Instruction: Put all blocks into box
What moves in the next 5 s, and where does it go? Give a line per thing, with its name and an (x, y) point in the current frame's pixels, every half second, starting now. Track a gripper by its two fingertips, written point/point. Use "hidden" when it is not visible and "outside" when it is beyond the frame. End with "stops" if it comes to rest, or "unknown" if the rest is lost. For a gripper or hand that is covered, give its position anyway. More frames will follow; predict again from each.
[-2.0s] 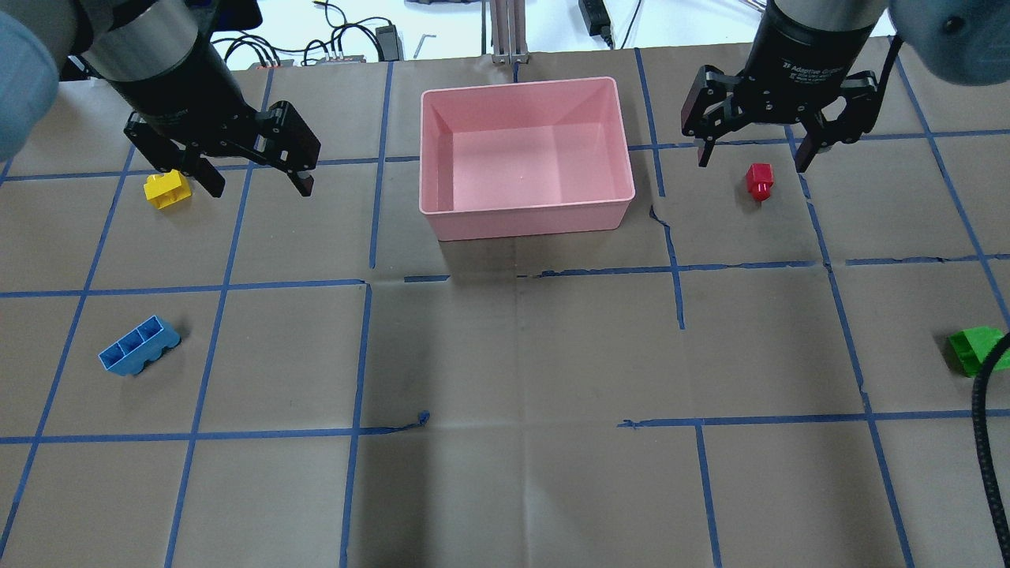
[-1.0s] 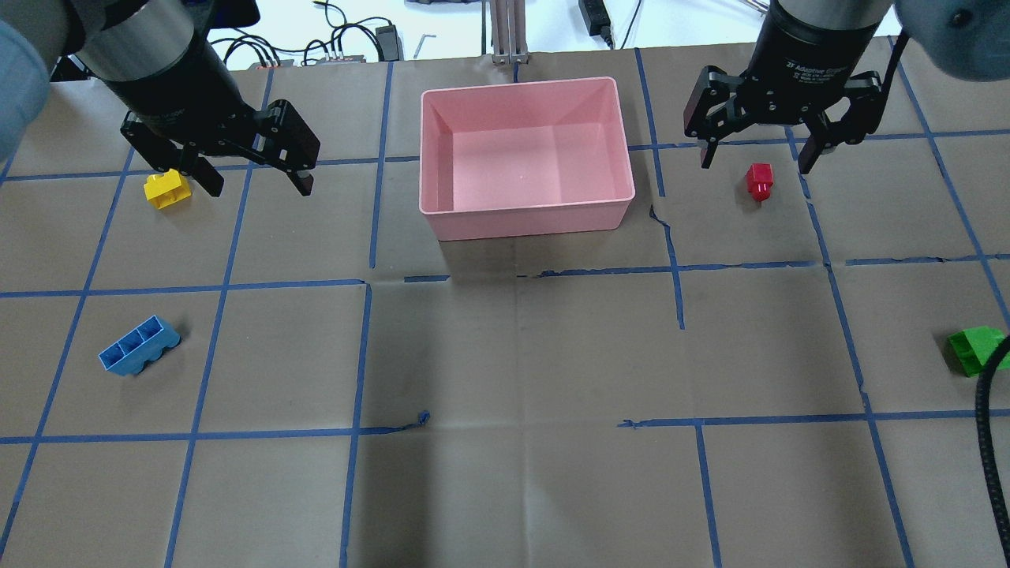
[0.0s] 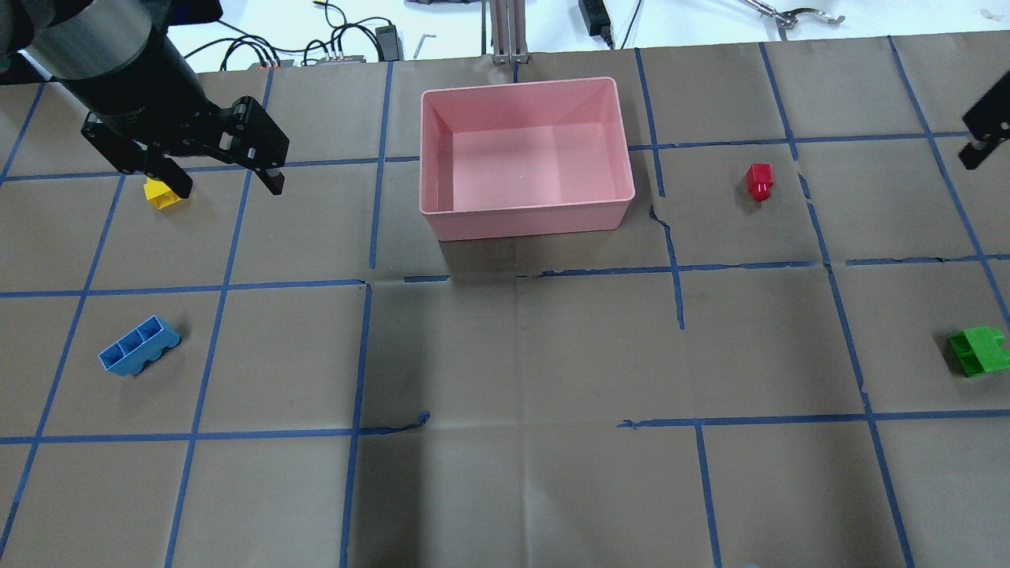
blue long block: (139, 346) (139, 346) (139, 346) (139, 346) (139, 346) (139, 346) (138, 344) (156, 309) (191, 247) (325, 162) (411, 146)
green block: (978, 350) (978, 350) (978, 350) (978, 350) (978, 350) (978, 350) (978, 350) (979, 351) (981, 352) (986, 351) (999, 304)
robot's left gripper: (192, 194)/(275, 190) (137, 259)/(221, 243) (104, 316)/(180, 302) (95, 336)/(150, 335) (90, 318)/(126, 348) (117, 319)/(143, 356) (139, 329)/(156, 356) (144, 317)/(153, 332) (217, 216)/(226, 231) (325, 139)/(343, 147) (420, 131)/(441, 134)
robot's right gripper: (973, 164)/outside outside outside outside (989, 350)/outside (954, 336)/outside (955, 334)/outside (958, 342)/outside (957, 350)/outside (970, 354)/outside (998, 320)/outside

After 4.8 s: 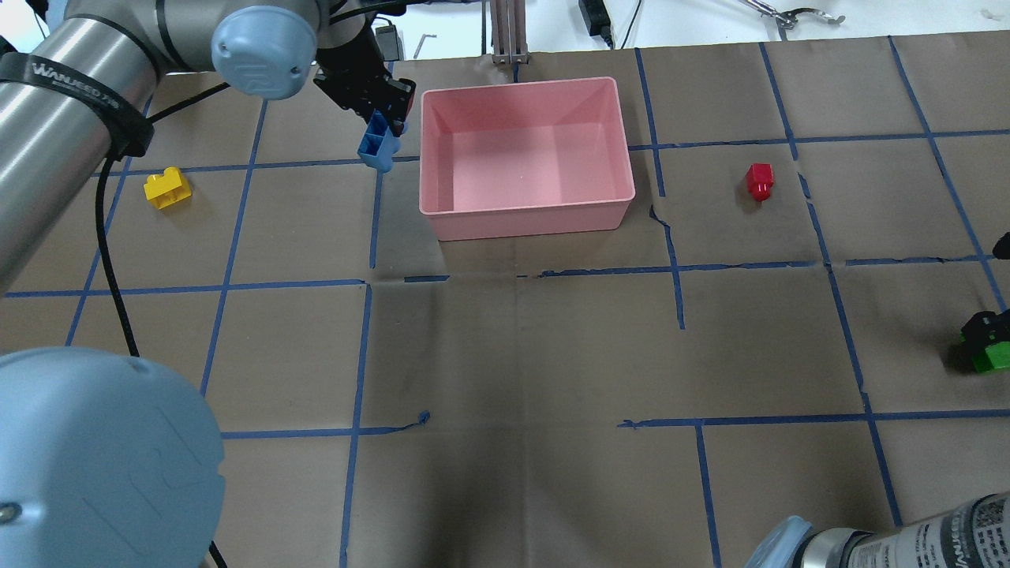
blue long block: (379, 140) (445, 153) (450, 161) stops
green block: (991, 350) (1008, 256) (916, 195) (795, 143) (636, 124) (579, 138) (584, 149) (589, 159) (593, 167) stops
robot's left gripper: (375, 127)/(395, 131) (436, 134)/(461, 137) (387, 118)/(441, 126) (270, 122)/(317, 143) (154, 134)/(190, 163) (126, 166)/(152, 198) (117, 182)/(138, 216) (129, 171)/(145, 209) (145, 166)/(156, 206) (159, 173)/(169, 212) (163, 178)/(169, 210)
robot's right gripper: (979, 348)/outside (1008, 268)/outside (940, 177)/(987, 173) (770, 144)/(815, 141) (605, 125)/(646, 122) (557, 149)/(593, 147) (547, 149)/(590, 147) (547, 115)/(604, 115) (634, 76)/(695, 78) (759, 105)/(819, 103) (771, 157)/(827, 158)

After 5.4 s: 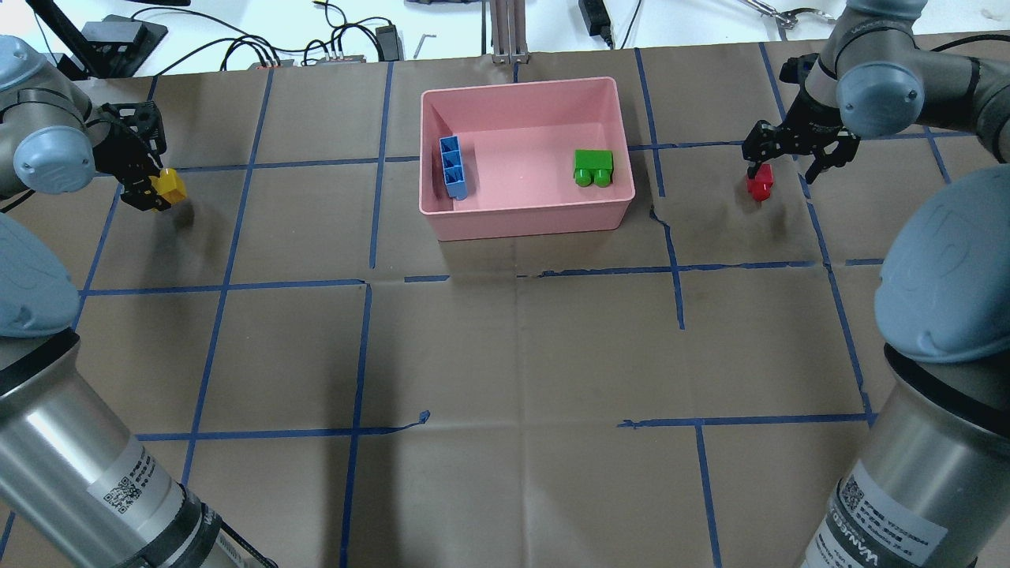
yellow block: (166, 188) (197, 168) (258, 150) (371, 142) (452, 151) (491, 167) (529, 184) stops
small red block: (759, 181) (762, 183) (771, 180) (778, 140) (768, 110) (744, 100) (719, 91) (648, 100) (570, 112) (541, 128) (538, 138)
robot's left gripper: (159, 179)/(165, 205) (188, 164)/(198, 188) (265, 144)/(291, 160) (384, 140)/(420, 142) (447, 154)/(495, 150) (440, 149)/(500, 144) (370, 142)/(440, 136) (310, 130)/(394, 122) (277, 124)/(360, 115) (228, 113)/(312, 104) (220, 131)/(303, 121)
robot's right gripper: (755, 177)/(809, 181) (751, 187)/(799, 192) (759, 186)/(779, 188) (762, 141)/(783, 142) (772, 102)/(796, 102) (768, 101)/(792, 101) (709, 103)/(732, 103) (588, 110)/(610, 111) (544, 129)/(577, 131) (534, 119)/(590, 122) (553, 109)/(612, 111)

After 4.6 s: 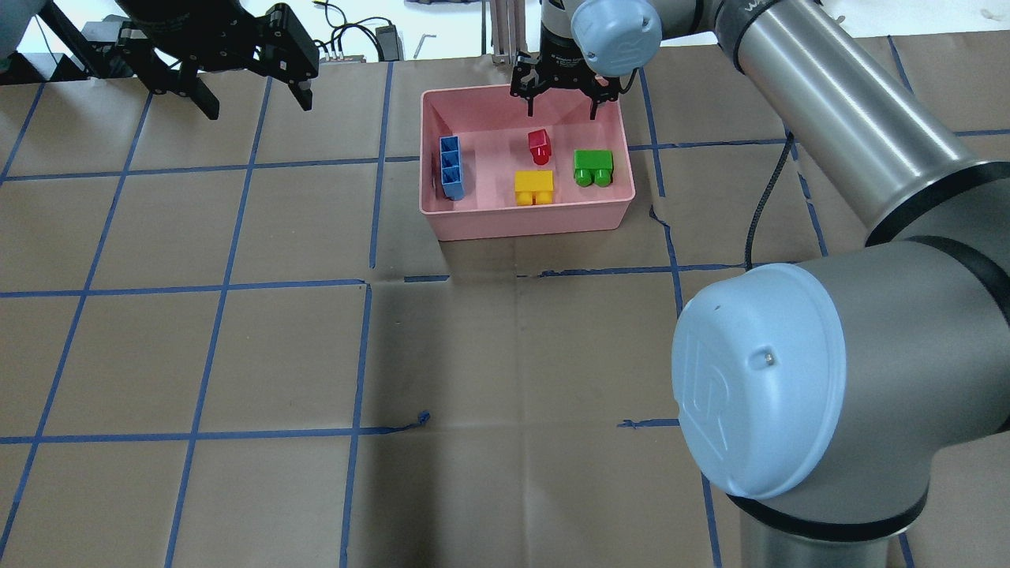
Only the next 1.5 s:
robot's left gripper: (222, 113)/(306, 104) (220, 135)/(303, 125) (216, 148)/(300, 138) (213, 151)/(298, 141)
robot's right gripper: (535, 117)/(591, 120) (562, 107)/(623, 108) (651, 105)/(722, 103) (693, 165)/(775, 162)

